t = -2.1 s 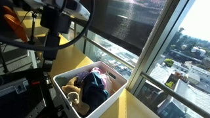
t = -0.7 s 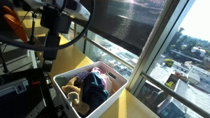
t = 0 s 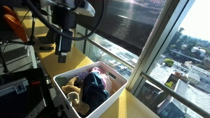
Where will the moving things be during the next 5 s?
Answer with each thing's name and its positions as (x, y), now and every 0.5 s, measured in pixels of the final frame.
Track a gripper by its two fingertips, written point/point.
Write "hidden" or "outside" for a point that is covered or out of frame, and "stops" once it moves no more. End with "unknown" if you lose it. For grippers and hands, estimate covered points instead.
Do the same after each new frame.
dark blue garment: (94, 92) (94, 92) (94, 92) (93, 94) (93, 96) (93, 92) (93, 88) (93, 83) (91, 65) (84, 55) (75, 48)
bright pink cloth: (99, 75) (99, 75) (99, 75) (99, 81) (99, 86) (102, 78) (105, 70) (107, 60) (103, 24) hidden hidden
brown plush toy: (75, 95) (75, 95) (75, 95) (75, 96) (76, 96) (75, 94) (75, 92) (74, 89) (68, 76) hidden hidden
gripper: (62, 63)/(58, 56) (100, 57)/(90, 52) (108, 71)/(98, 63) (100, 87)/(93, 76) (94, 98)/(88, 87) (92, 96)/(89, 91) (92, 84)/(92, 84) (99, 56)/(99, 56) (96, 15)/(96, 15) outside outside

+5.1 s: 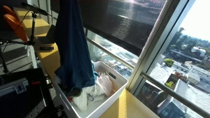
dark blue garment: (73, 48) (75, 44) (72, 37) (68, 31) (76, 35) (75, 40) (82, 49) (75, 55) (70, 61) (70, 60) (73, 61)
bright pink cloth: hidden (83, 1) (80, 1) (78, 3) (87, 13) (88, 20) (94, 40) (84, 50) (75, 55) (76, 54) (80, 56)
gripper: outside outside outside outside outside (86, 11)/(86, 11) (88, 30)/(88, 30) (77, 42)/(77, 42) (67, 52)/(67, 52) (68, 50)/(68, 50) (77, 48)/(76, 47)

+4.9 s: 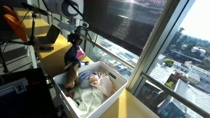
dark blue garment: (72, 59) (73, 64) stops
bright pink cloth: (80, 53) (81, 62) (81, 63) (81, 63) hidden (81, 63) stops
gripper: (75, 48)/(74, 48) (85, 48)/(81, 46) (95, 62)/(86, 57) (92, 78)/(83, 70) (82, 79)/(73, 70) (70, 66)/(60, 57) (64, 63)/(50, 58) (71, 57)/(56, 57) (84, 58)/(69, 58) (84, 69)/(70, 65) (81, 70)/(70, 65)

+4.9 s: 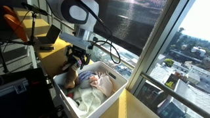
brown plush toy: (71, 75) (71, 76) (71, 76) (71, 76) (71, 76) (71, 76) (70, 77) (71, 76) (74, 70) (70, 53) (68, 52)
gripper: (81, 69)/(69, 64) (79, 78)/(74, 75) (76, 76)/(76, 76) (77, 73)/(70, 69) (78, 72)/(65, 66) (76, 73)/(64, 67) (74, 76)/(65, 72) (71, 75)/(69, 73) (77, 64)/(76, 63) (71, 45)/(70, 44) (67, 47)/(66, 47)

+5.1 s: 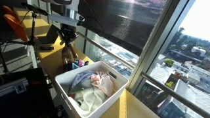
brown plush toy: (68, 52) (70, 52) (70, 59) (68, 61) stops
light grey towel: (90, 99) (90, 99) (90, 99) (90, 99) (90, 99) (90, 99) (90, 99) (86, 99) (85, 102) (89, 95) (96, 77)
peach cloth: (103, 84) (103, 84) (103, 84) (103, 84) (103, 84) (103, 84) (103, 86) (102, 89) (101, 91) (105, 86) (113, 66)
lavender patterned cloth: (83, 78) (83, 78) (83, 78) (83, 78) (83, 78) (83, 78) (83, 78) (79, 81) (80, 83) (83, 82) (92, 75)
gripper: (68, 47)/(67, 47) (69, 47)/(68, 46) (78, 51)/(72, 50) (92, 46)/(81, 44) (103, 63)/(90, 59) (107, 68)/(95, 64) (108, 85)/(98, 79) (95, 94)/(87, 87) (94, 98)/(92, 95) (99, 85)/(99, 85) (107, 55)/(107, 55)

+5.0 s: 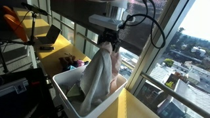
light grey towel: (96, 77) (97, 42) (80, 25) (71, 29) (68, 42) (64, 51) (63, 52) (70, 52) (76, 52) (71, 57) (69, 59)
peach cloth: (113, 66) (112, 31) (97, 16) (85, 19) (80, 32) (76, 44) (74, 45) (83, 45) (91, 46) (84, 51) (82, 55)
lavender patterned cloth: (92, 75) (94, 52) (79, 37) (69, 42) (70, 56) (67, 62) hidden hidden hidden hidden hidden
gripper: (107, 55)/(107, 55) (106, 16)/(106, 16) outside (78, 3)/(78, 3) (74, 23)/(74, 23) (70, 36)/(70, 36) (66, 33)/(66, 33) (72, 31)/(72, 31) (88, 38)/(88, 38) (80, 46)/(80, 46) (75, 50)/(72, 49)

